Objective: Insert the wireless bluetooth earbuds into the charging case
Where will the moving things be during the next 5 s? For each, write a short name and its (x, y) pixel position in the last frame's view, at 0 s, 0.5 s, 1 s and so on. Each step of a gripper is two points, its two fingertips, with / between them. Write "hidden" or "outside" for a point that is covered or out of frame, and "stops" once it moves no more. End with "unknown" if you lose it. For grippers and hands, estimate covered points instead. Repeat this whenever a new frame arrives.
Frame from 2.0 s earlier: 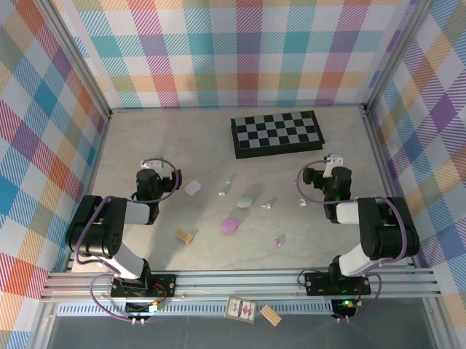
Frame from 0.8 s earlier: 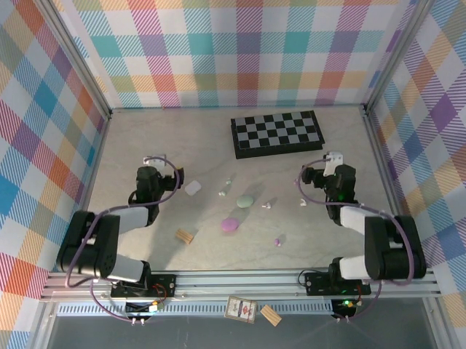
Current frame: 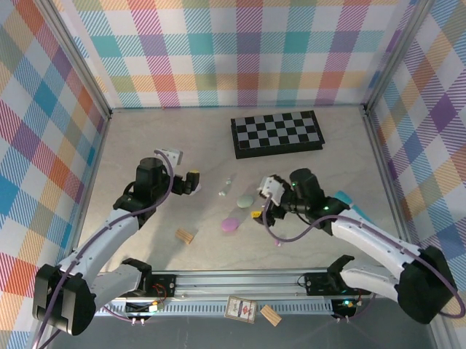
purple charging case: (230, 225) (230, 225) (230, 225) (229, 223) (238, 200) (242, 186) stops
robot's left gripper: (170, 165)/(195, 173) (168, 171)/(193, 177) (167, 173)/(192, 178) (167, 173)/(192, 178) (174, 172)/(198, 182) (212, 174)/(222, 197) (232, 186)/(236, 205) (238, 185)/(240, 200) stops
robot's right gripper: (253, 211)/(263, 186) (235, 233)/(235, 207) (233, 231)/(232, 213) (231, 229)/(230, 218) (235, 214)/(235, 204) (246, 191)/(247, 181) (243, 195)/(242, 184) stops

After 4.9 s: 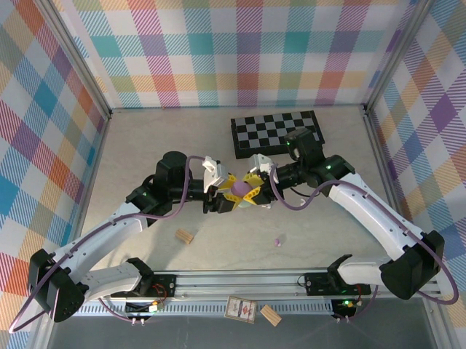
purple charging case: (241, 188) (242, 188) (242, 189) (242, 189) (243, 189) (244, 189) (242, 190) (241, 189) (241, 189) (240, 186) (238, 174)
robot's left gripper: (240, 186)/(242, 200) (240, 186)/(242, 200) (240, 187)/(242, 201) (240, 187)/(242, 200) (241, 188)/(243, 200) (241, 191)/(242, 200) (238, 192)/(240, 202) (239, 188)/(241, 198) (239, 187)/(241, 198) (238, 189)/(240, 199) (236, 176)/(239, 185)
robot's right gripper: (244, 197)/(243, 187) (245, 197)/(244, 186) (246, 197)/(244, 187) (246, 197)/(244, 187) (246, 198)/(245, 188) (248, 200)/(245, 184) (249, 199)/(247, 177) (247, 197)/(246, 173) (248, 192)/(249, 168) (251, 179)/(257, 154) (260, 153)/(272, 133)

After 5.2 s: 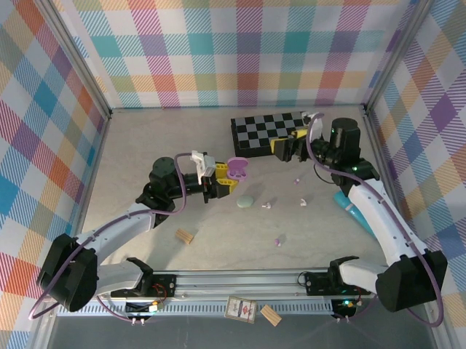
purple charging case: (237, 169) (235, 164) (222, 155) (216, 152) (215, 152) (216, 153) (216, 153) (216, 153) (216, 153) (220, 156) (230, 163)
robot's left gripper: (235, 172)/(237, 181) (233, 168)/(236, 177) (221, 159)/(225, 168) (215, 155)/(219, 163) (213, 155)/(217, 164) (214, 156)/(218, 164) (214, 156)/(218, 164) (214, 156)/(218, 164) (214, 156)/(218, 164) (215, 158)/(219, 166) (229, 167)/(233, 175)
robot's right gripper: (272, 143)/(291, 135) (281, 187)/(299, 189) (274, 222)/(293, 220) (267, 237)/(282, 231) (272, 239)/(284, 234) (275, 241)/(285, 237) (276, 241)/(284, 237) (283, 241)/(287, 239) (282, 239)/(286, 238) (279, 220)/(283, 220) (266, 194)/(270, 194)

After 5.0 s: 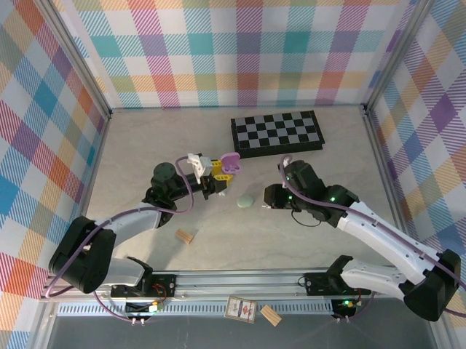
purple charging case: (230, 163) (239, 165) (245, 166) (245, 166) (245, 165) (244, 165) (238, 167) (235, 170) (235, 171) stops
purple earbud: hidden hidden (242, 170) (241, 171) (241, 170) (240, 170) (234, 173) (232, 175) (231, 176) stops
purple earbud: hidden hidden hidden hidden hidden hidden (296, 181) (295, 182) (292, 187) (293, 193) (292, 195)
robot's left gripper: (229, 167)/(233, 175) (240, 171)/(243, 179) (243, 170)/(247, 178) (243, 170)/(247, 178) (244, 169)/(247, 177) (241, 168)/(245, 176) (235, 171)/(239, 179) (233, 172)/(237, 181) (232, 174)/(236, 182) stops
robot's right gripper: (266, 194)/(270, 195) (250, 173)/(254, 173) (242, 169)/(246, 169) (240, 167)/(244, 167) (238, 168)/(247, 168) (266, 163)/(277, 164) (292, 165)/(305, 170) (283, 164)/(294, 168) (285, 174)/(296, 178) (287, 178)/(299, 182) (282, 186)/(295, 189)

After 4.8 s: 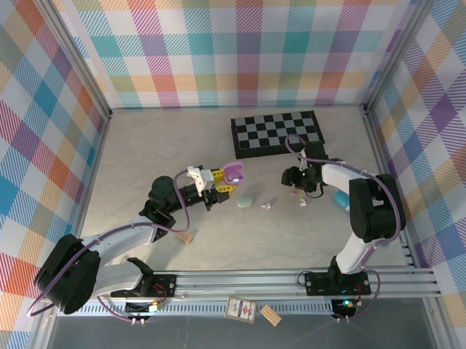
purple charging case: (233, 173) (233, 173) (232, 173) (208, 160) (206, 159) (205, 159) (210, 163) (228, 171) (244, 179) stops
purple earbud: (229, 178) (229, 178) (229, 178) (205, 166) (203, 165) (203, 164) (208, 168) (224, 176) (240, 183) stops
purple earbud: (293, 193) (290, 198) (290, 199) hidden hidden hidden hidden hidden (250, 182) stops
robot's left gripper: (231, 176)/(235, 184) (231, 175)/(234, 184) (229, 175)/(233, 183) (205, 164)/(211, 170) (204, 162)/(209, 168) (204, 162)/(209, 168) (207, 166)/(213, 173) (223, 171)/(227, 179) (242, 182)/(244, 190) stops
robot's right gripper: (284, 182)/(296, 186) (280, 191)/(292, 195) (282, 193)/(296, 193) (283, 198)/(294, 194) (285, 200)/(293, 196) (287, 200)/(293, 197) (288, 200)/(293, 198) (267, 188)/(271, 186) (252, 182)/(256, 180) stops

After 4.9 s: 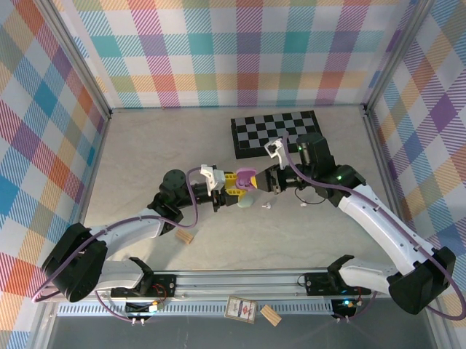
purple charging case: (246, 179) (247, 178) (248, 178) (247, 177) (247, 178) (246, 178) (244, 172) (243, 169) (244, 169) (255, 172) (267, 176)
robot's left gripper: (244, 182)/(246, 190) (245, 181)/(247, 189) (245, 180)/(247, 189) (245, 180)/(247, 188) (245, 180)/(247, 188) (244, 179)/(246, 187) (241, 171)/(244, 179) (241, 168)/(245, 177) (237, 163)/(247, 186) (222, 177)/(237, 200) (227, 184)/(239, 205)
robot's right gripper: (252, 181)/(255, 179) (252, 180)/(255, 179) (250, 181)/(256, 178) (254, 177)/(263, 172) (249, 156)/(264, 154) (253, 167)/(268, 164) (250, 170)/(258, 174) (245, 168)/(246, 172) (249, 167)/(250, 170) (274, 169)/(278, 172) (270, 174)/(274, 177)

